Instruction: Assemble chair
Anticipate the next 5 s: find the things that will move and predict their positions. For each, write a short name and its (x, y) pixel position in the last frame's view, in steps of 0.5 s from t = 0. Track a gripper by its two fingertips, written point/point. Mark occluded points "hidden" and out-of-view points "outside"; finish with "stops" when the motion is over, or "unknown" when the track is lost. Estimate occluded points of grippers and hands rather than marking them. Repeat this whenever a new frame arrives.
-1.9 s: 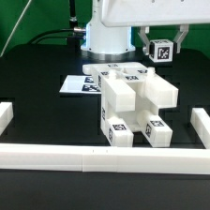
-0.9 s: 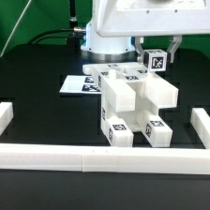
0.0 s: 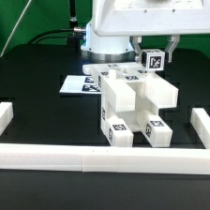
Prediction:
white cube nut with tags: (153, 60) (153, 60) (152, 60) (154, 60) (156, 62) (157, 65) (156, 65) (156, 65) (156, 65) (157, 65) (158, 65)
white chair assembly: (130, 100) (130, 100) (130, 100) (131, 100) (135, 100) (136, 100) (135, 100) (135, 100) (136, 100) (137, 100) (139, 100)
gripper: (145, 63)/(161, 62) (146, 64)/(162, 63) (145, 63)/(161, 62) (143, 63)/(159, 62) (149, 67)/(165, 66) (148, 72)/(163, 72) (148, 73)/(163, 72) (148, 73)/(163, 72) (148, 72)/(164, 73) (149, 72)/(164, 73) (151, 72)/(165, 74)

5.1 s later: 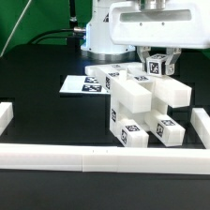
white cube nut with tags: (158, 65) (159, 65) (160, 66) (160, 66) (160, 66) (160, 66) (161, 66) (162, 66) (162, 66) (162, 66) (164, 66)
gripper: (152, 72)/(165, 74) (148, 68)/(177, 71) (145, 68)/(183, 68) (142, 66)/(181, 63) (145, 66)/(182, 62) (146, 68)/(179, 63) (149, 69)/(175, 64) (155, 67)/(170, 65) (154, 66)/(170, 67) (155, 66)/(170, 68) (158, 66)/(170, 68)

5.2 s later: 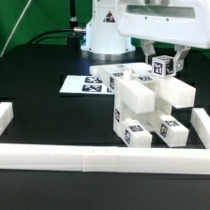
white cube nut with tags: (164, 67) (164, 67) (164, 67) (164, 67) (164, 67) (164, 66) (163, 67) (164, 67) (164, 67) (166, 67) (168, 68)
gripper: (156, 65)/(172, 69) (146, 66)/(181, 69) (143, 68)/(181, 68) (145, 69)/(183, 66) (149, 70)/(177, 66) (155, 69)/(171, 67) (155, 68)/(171, 68) (155, 68)/(172, 69) (157, 67)/(172, 69) (161, 67)/(172, 70) (155, 65)/(180, 72)

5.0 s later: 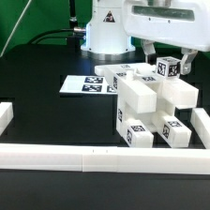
white cube nut with tags: (168, 68) (169, 68) (169, 68) (169, 68) (169, 68) (169, 68) (169, 67) (169, 67) (172, 67) (175, 68) (177, 69)
white chair assembly: (147, 101) (147, 101) (147, 101) (147, 101) (147, 101) (147, 101) (148, 100) (149, 100) (151, 101) (154, 101) (155, 101)
gripper: (155, 65)/(180, 72) (150, 66)/(185, 70) (149, 68)/(188, 68) (152, 69)/(189, 67) (155, 69)/(183, 67) (161, 68)/(178, 68) (162, 68)/(178, 69) (163, 67)/(179, 69) (167, 67)/(180, 70) (173, 68)/(183, 71) (164, 66)/(190, 73)

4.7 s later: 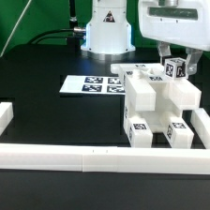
white cube nut with tags: (177, 68) (177, 69) (177, 69) (177, 69) (177, 69) (178, 69) (178, 69) (177, 68) (178, 68) (180, 68) (182, 69)
white chair assembly: (155, 101) (155, 101) (155, 101) (155, 101) (155, 101) (155, 101) (155, 101) (156, 101) (157, 101) (159, 101) (160, 101)
gripper: (172, 68)/(183, 71) (162, 67)/(192, 72) (160, 67)/(198, 69) (165, 68)/(204, 69) (160, 71)/(196, 68) (169, 70)/(186, 69) (169, 70)/(186, 69) (170, 69)/(187, 70) (171, 69)/(187, 70) (175, 68)/(188, 71) (177, 68)/(188, 71)

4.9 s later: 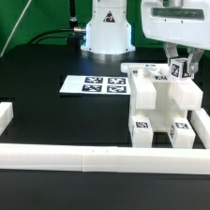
white cube nut with tags: (182, 69) (183, 69) (183, 69) (183, 69) (183, 69) (185, 69) (186, 69) stops
white chair assembly: (160, 101) (160, 101) (160, 101) (160, 101) (160, 101) (162, 100) (163, 99) stops
gripper: (177, 68)/(188, 71) (168, 67)/(198, 73) (163, 69)/(201, 71) (167, 70)/(206, 69) (170, 71)/(200, 69) (177, 70)/(193, 69) (177, 70)/(195, 70) (178, 69)/(195, 70) (171, 65)/(205, 67) (176, 32)/outside (177, 34)/outside

